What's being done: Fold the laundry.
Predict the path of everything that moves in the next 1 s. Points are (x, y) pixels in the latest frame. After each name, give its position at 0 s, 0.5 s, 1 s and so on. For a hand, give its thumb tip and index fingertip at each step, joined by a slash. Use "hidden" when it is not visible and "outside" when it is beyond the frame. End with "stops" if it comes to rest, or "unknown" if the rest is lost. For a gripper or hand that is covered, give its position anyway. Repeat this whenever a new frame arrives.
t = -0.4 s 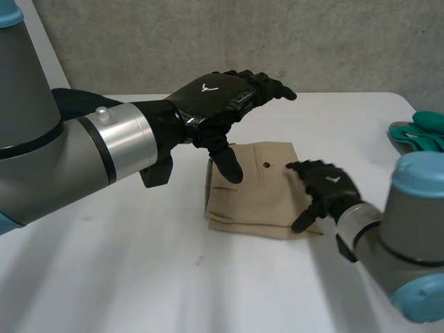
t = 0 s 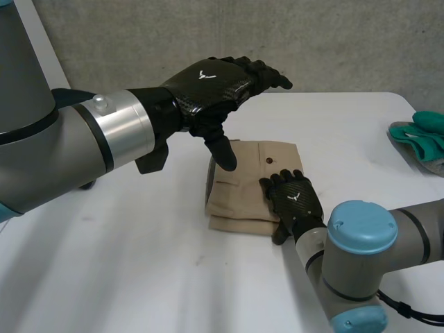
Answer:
folded tan trousers: (259, 189) (255, 182) (277, 133)
left black gloved robot hand: (230, 167)/(289, 86) (230, 167)/(288, 85) (226, 156)/(282, 73)
right black gloved robot hand: (277, 241)/(262, 181) (274, 210)/(263, 156) (298, 127)/(293, 92)

